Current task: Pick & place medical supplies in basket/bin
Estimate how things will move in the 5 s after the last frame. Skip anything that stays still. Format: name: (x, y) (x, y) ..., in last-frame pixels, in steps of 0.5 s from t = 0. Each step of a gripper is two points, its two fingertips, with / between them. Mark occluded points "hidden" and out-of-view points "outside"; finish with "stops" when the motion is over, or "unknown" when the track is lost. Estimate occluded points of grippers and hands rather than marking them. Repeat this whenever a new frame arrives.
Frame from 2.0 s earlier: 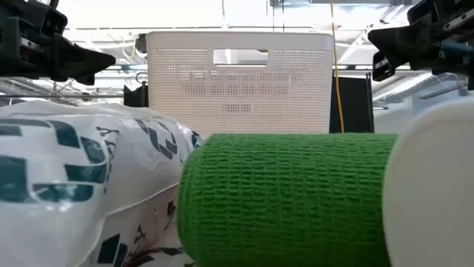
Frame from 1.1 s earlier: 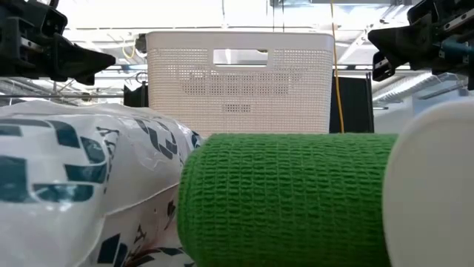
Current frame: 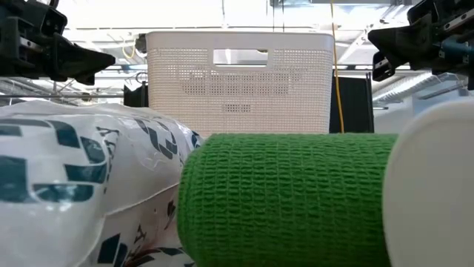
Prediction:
robot's left gripper: (114, 60)/(112, 59) (114, 61)/(112, 59) (115, 61)/(113, 60) (115, 61)/(112, 60) (114, 39)/(112, 37) (116, 42)/(114, 40) (118, 48)/(117, 47) stops
robot's right gripper: (374, 58)/(374, 58) (374, 58)/(374, 58) (374, 58)/(374, 58) (374, 57)/(374, 57) (372, 32)/(372, 32) outside (334, 27)/(324, 33) (425, 90)/(375, 110) (471, 139)/(394, 156) outside/(413, 247) outside/(407, 246)

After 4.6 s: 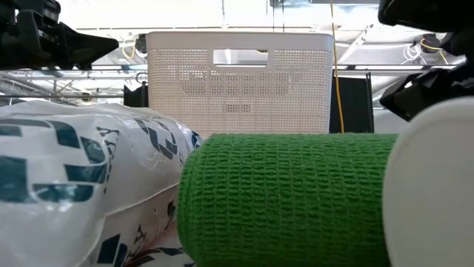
orange pill bottle: hidden hidden (322, 2) hidden hidden hidden (251, 13) hidden hidden hidden hidden
robot's left gripper: (118, 43)/(117, 43) (118, 44)/(117, 43) (118, 44)/(117, 43) (120, 47)/(119, 46) (120, 46)/(119, 45) (120, 47)/(119, 45) (120, 47)/(119, 46) (122, 53)/(122, 52) (122, 54)/(122, 53) (123, 61)/(123, 60) (123, 60)/(123, 60)
robot's right gripper: outside/(413, 250) outside/(410, 248) (396, 88)/(372, 99) outside outside outside (260, 54)/(260, 55) (249, 143)/(246, 142) (255, 170)/(251, 167) (255, 137)/(251, 130) outside

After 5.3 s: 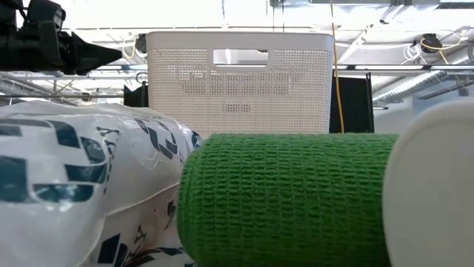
robot's left gripper: (122, 54)/(122, 54) (122, 54)/(122, 54) (123, 55)/(122, 54) outside outside (259, 11)/outside (297, 109)/(271, 101) (291, 188)/(258, 185) (279, 169)/(267, 166) outside outside
robot's right gripper: outside outside (365, 38)/(365, 38) (360, 43)/(360, 43) (360, 48)/(360, 48) (360, 48)/(360, 48) (359, 50)/(359, 50) (358, 54)/(358, 54) (358, 56)/(358, 56) (355, 58)/(355, 58) (359, 46)/(359, 46)

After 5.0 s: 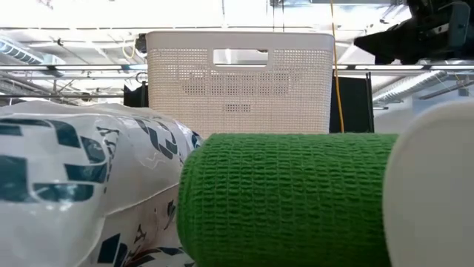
small grey packet: hidden (130, 22) (172, 39) (241, 67) hidden hidden hidden hidden hidden hidden hidden
robot's left gripper: outside (134, 27)/(133, 22) (171, 4)/outside (244, 70)/(246, 69) (256, 146)/(257, 145) (257, 162)/(258, 160) (253, 119)/(254, 115) (165, 0)/outside (120, 8)/(119, 8) (118, 43)/(118, 43) (121, 57)/(121, 56)
robot's right gripper: (359, 46)/(359, 46) (359, 48)/(359, 48) (357, 44)/(357, 44) (356, 46)/(356, 46) (356, 47)/(356, 47) (355, 49)/(355, 49) (356, 52)/(356, 52) (356, 51)/(356, 51) (355, 46)/(355, 46) (355, 44)/(355, 44) (354, 37)/(354, 37)

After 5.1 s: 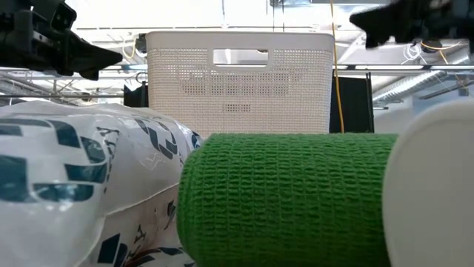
green bandage roll: (296, 202) (296, 202) (296, 202) (298, 202) (305, 201) (310, 166) (313, 26) (351, 18) (390, 9) hidden (237, 59)
white round container: (441, 191) (441, 191) (441, 191) (443, 192) (457, 196) (468, 199) hidden hidden hidden hidden hidden
robot's right gripper: (353, 24)/(353, 24) outside outside (231, 94)/(245, 135) (369, 204)/(328, 204) outside outside/(263, 9) outside outside outside (236, 69)/(236, 70)

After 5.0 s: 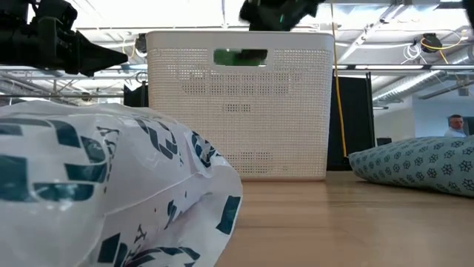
robot's left gripper: (129, 59)/(128, 58) (129, 59)/(128, 58) (128, 61)/(128, 60) (128, 61)/(128, 60) (128, 60)/(128, 60) (129, 69)/(128, 69) (128, 75)/(128, 75) (128, 78)/(128, 77) (128, 50)/(127, 49) outside outside
robot's right gripper: (236, 69)/(236, 70) (236, 135)/(234, 135) (238, 156)/(236, 155) (235, 160)/(232, 159) (235, 114)/(234, 110) outside outside (359, 48)/(359, 48) (360, 52)/(360, 52) (355, 61)/(355, 61) (352, 66)/(352, 66)

